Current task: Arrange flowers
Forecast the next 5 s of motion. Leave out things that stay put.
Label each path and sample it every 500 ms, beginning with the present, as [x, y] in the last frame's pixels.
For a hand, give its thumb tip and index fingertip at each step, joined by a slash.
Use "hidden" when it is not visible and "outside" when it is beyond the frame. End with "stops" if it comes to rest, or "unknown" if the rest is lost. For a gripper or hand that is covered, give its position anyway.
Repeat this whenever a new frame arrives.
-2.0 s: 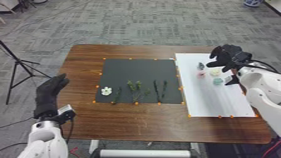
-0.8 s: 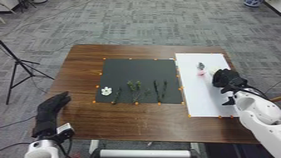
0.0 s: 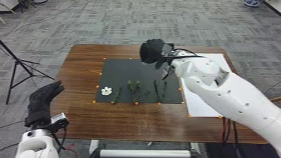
teal pompom flower: [144, 62] [128, 74] [121, 81] [119, 83] [120, 82] stops
left hand: [63, 88]/[61, 82] [65, 86]/[63, 80] [70, 86]/[68, 80] [76, 84]/[74, 78] [84, 81]/[82, 75] [77, 86]/[76, 80] [71, 90]/[69, 84] [69, 92]/[67, 86] [70, 94]/[68, 88] stops
right hand: [144, 61]/[141, 59] [127, 74]/[124, 72] [120, 80]/[117, 79] [120, 82]/[116, 81] [120, 84]/[115, 80] [152, 70]/[149, 63] [183, 55]/[183, 46] [215, 63]/[217, 55] [226, 81]/[228, 74] [227, 84]/[225, 81] [214, 72]/[212, 70]

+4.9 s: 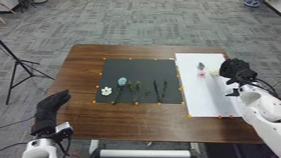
left hand: [70, 96]/[68, 90] [69, 95]/[68, 89] [72, 91]/[70, 85] [72, 90]/[71, 84] [71, 93]/[70, 87] [73, 95]/[71, 89] [75, 97]/[73, 91] stops
right hand: [222, 75]/[220, 73] [181, 60]/[179, 57] [153, 70]/[151, 68] [135, 79]/[132, 76] [144, 81]/[141, 77] [171, 77]/[171, 71] [199, 73]/[201, 66] [205, 73]/[206, 67] [200, 75]/[199, 70] [196, 76]/[193, 74] [166, 57]/[163, 56]

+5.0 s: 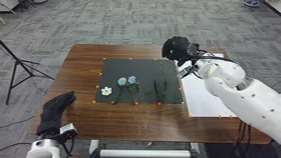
cream carnation flower: hidden [215, 72] [215, 72] hidden [215, 72] [209, 69] [198, 66] [186, 65] [166, 75] [156, 79] [156, 79]
right hand: [166, 57]/[163, 56] [143, 82]/[140, 79] [138, 81]/[136, 76] [152, 66]/[151, 53] [189, 63]/[192, 51] [204, 65]/[208, 56] [193, 63]/[196, 56] [181, 63]/[183, 59] [163, 75]/[164, 70] [154, 79]/[154, 74] [156, 78]/[155, 70]

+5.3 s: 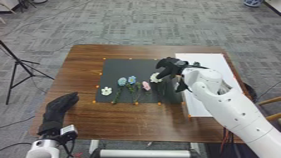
dark blue-green flower: [196, 65] hidden hidden [190, 66] [178, 82] [173, 87] [168, 86] stops
left hand: [79, 98]/[77, 93] [79, 98]/[77, 93] [79, 99]/[78, 93] [79, 99]/[78, 93] [81, 98]/[80, 93] [82, 97]/[81, 92] [83, 98]/[82, 92] [80, 96]/[79, 90] [81, 86]/[80, 81] [90, 86]/[88, 78] [92, 89]/[89, 81]
right hand: [157, 77]/[156, 68] [175, 65]/[176, 52] [181, 66]/[184, 57] [187, 67]/[191, 62] [177, 83]/[178, 77] [171, 89]/[173, 83] [174, 86]/[176, 79] [194, 73]/[194, 62] [234, 65]/[222, 51] [251, 80]/[229, 65] [248, 84]/[229, 67]

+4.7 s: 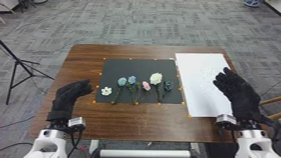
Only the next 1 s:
left hand: [93, 89]/[90, 81] [91, 89]/[88, 81] [78, 96]/[74, 85]
right hand: [247, 84]/[226, 69] [248, 84]/[232, 66] [237, 92]/[229, 78]

